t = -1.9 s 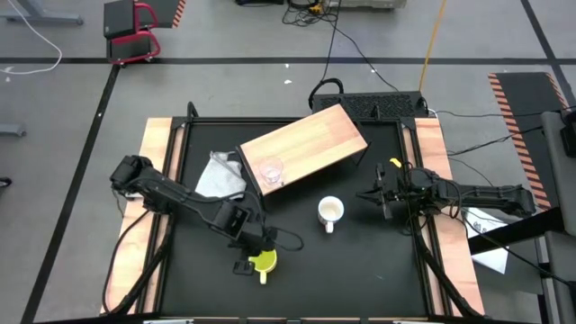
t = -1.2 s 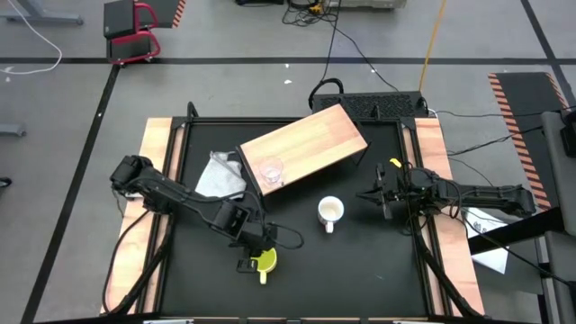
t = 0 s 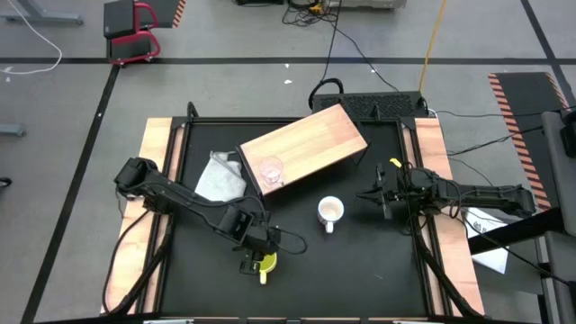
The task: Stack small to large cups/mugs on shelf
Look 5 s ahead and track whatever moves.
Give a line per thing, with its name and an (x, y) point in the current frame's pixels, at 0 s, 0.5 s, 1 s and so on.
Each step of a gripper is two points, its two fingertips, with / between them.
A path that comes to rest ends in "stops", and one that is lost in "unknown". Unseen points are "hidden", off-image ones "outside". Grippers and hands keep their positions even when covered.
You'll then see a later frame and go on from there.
yellow mug: (263, 261) (262, 253) (261, 247) stops
left gripper: (259, 256)/(266, 246) (257, 253)/(264, 243) (255, 251)/(262, 240) (256, 248)/(263, 237) (257, 245)/(264, 234) stops

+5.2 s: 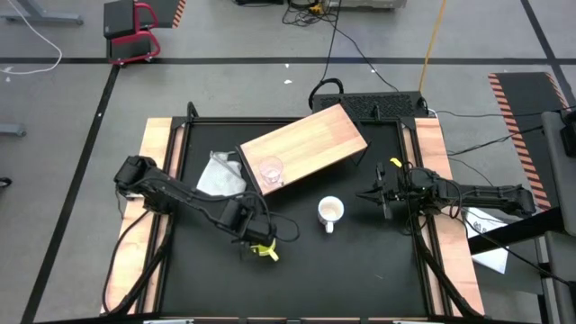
yellow mug: (263, 245) (262, 245) (260, 246) (257, 248) (258, 251) (256, 251) (254, 244) (255, 235) (255, 233) (260, 220) (269, 198)
left gripper: (256, 242)/(263, 231) (256, 242)/(262, 232) (256, 241)/(261, 233) (256, 241)/(259, 235) (256, 241)/(258, 237) (253, 239)/(255, 235) (251, 230)/(252, 226) (249, 220)/(250, 216) (250, 217)/(251, 214) (254, 204)/(254, 200) (261, 183)/(261, 180)

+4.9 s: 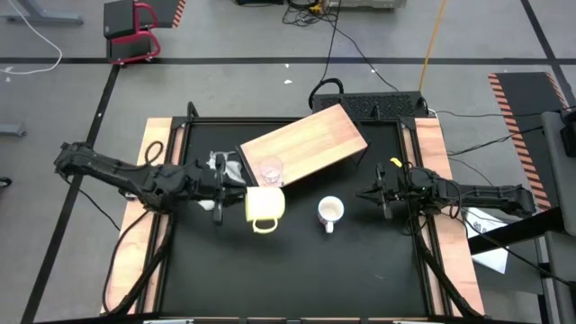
yellow mug: (265, 205) (281, 179) (297, 152) (308, 130) (317, 112) (305, 122) (298, 134) (297, 140) (296, 143) (294, 146) (294, 149)
left gripper: (257, 190)/(257, 186) (272, 165)/(272, 162) (287, 140)/(286, 137) (298, 120)/(297, 116) (308, 102)/(306, 98) (299, 112)/(297, 108) (294, 123)/(292, 120) (294, 129)/(292, 126) (293, 132)/(291, 128) (292, 134)/(290, 130) (292, 137)/(290, 134)

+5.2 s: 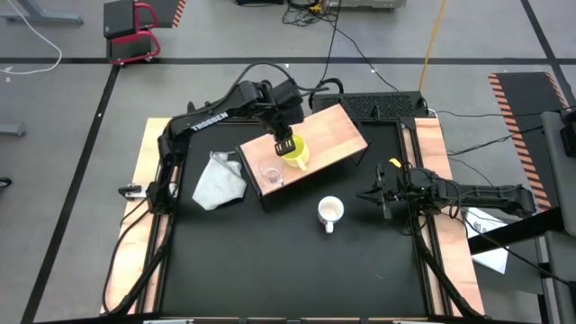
left gripper: (292, 139)/(291, 135) (292, 138)/(291, 134) (292, 135)/(291, 131) (290, 137)/(288, 134) (288, 139)/(287, 135) (289, 140)/(286, 135) (290, 141)/(286, 131) (290, 139)/(285, 128) (287, 138)/(283, 126) (276, 141)/(273, 128) (258, 146)/(256, 132)

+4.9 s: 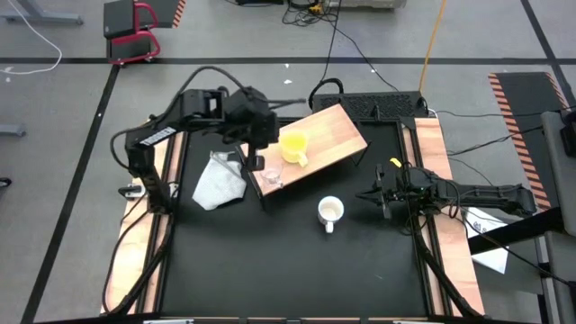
left gripper: (260, 147)/(257, 133) (251, 141)/(249, 129) (241, 136)/(240, 125) (240, 148)/(239, 138) (240, 160)/(238, 151) (239, 173)/(238, 166) (238, 186)/(238, 181) (238, 194)/(238, 190) (239, 195)/(239, 191) (241, 197)/(241, 194) (243, 200)/(243, 196)
right gripper: (355, 197)/(355, 193) (354, 197)/(354, 194) (354, 197)/(354, 194) (354, 197)/(354, 194) (354, 197)/(354, 194) (354, 197)/(354, 195) (354, 198)/(354, 195) (353, 198)/(353, 196) (354, 202)/(353, 199) (351, 206)/(351, 203) (346, 205)/(345, 201)

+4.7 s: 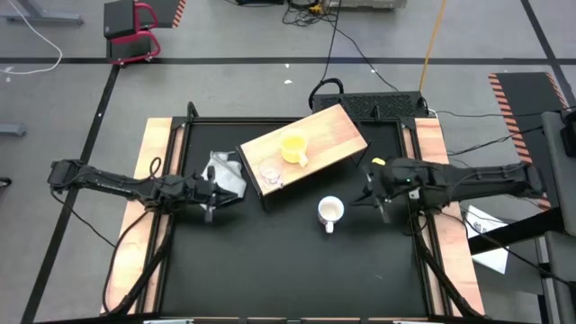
right gripper: (348, 206)/(347, 202) (345, 204)/(344, 201) (343, 202)/(340, 195) (337, 202)/(334, 193) (336, 202)/(333, 192) (336, 204)/(333, 194) (333, 204)/(331, 196) (331, 203)/(330, 197) (330, 202)/(329, 198) (329, 200)/(328, 196) (331, 190)/(329, 186)

